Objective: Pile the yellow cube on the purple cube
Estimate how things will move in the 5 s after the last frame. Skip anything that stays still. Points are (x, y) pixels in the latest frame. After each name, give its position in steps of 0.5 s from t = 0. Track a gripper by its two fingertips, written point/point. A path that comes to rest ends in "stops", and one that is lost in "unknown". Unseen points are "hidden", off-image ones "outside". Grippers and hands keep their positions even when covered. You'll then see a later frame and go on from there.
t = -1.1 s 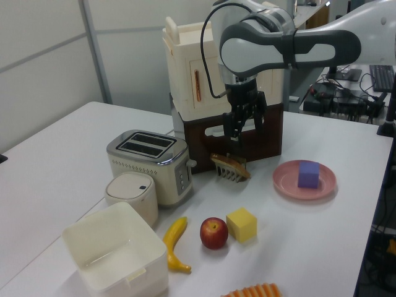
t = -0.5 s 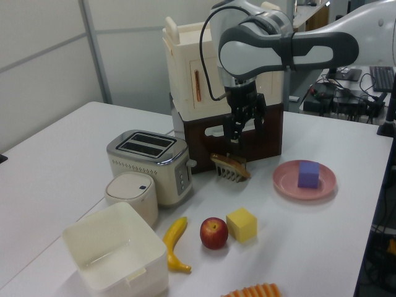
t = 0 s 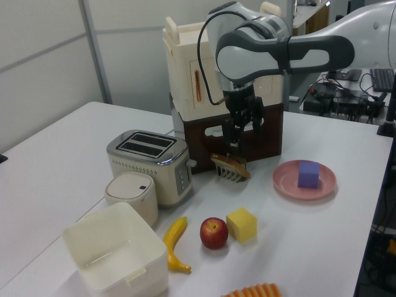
yellow cube: (241, 225) (241, 225) (241, 225) (241, 225) (240, 223) (240, 221) (239, 221) (245, 211) (259, 172) (295, 145) (309, 149)
red apple: (214, 233) (214, 233) (214, 233) (214, 233) (212, 231) (207, 233) (199, 239) (205, 240) stops
gripper: (258, 136)/(240, 153) (252, 148)/(236, 166) (246, 177)/(228, 195) (246, 215)/(225, 233) (246, 214)/(224, 232) (248, 210)/(227, 228) (255, 210)/(235, 228) (257, 211)/(241, 228) (266, 165)/(256, 174) (308, 143)/(301, 150) (317, 147)/(310, 154)

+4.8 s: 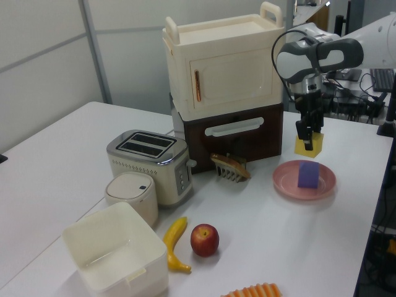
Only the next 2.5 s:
yellow cube: (309, 144) (308, 153) (309, 158) stops
gripper: (317, 144)/(310, 150) (317, 152)/(310, 159) (319, 150)/(308, 161) (306, 129)/(296, 140) (266, 124)/(253, 138) (238, 140)/(224, 156)

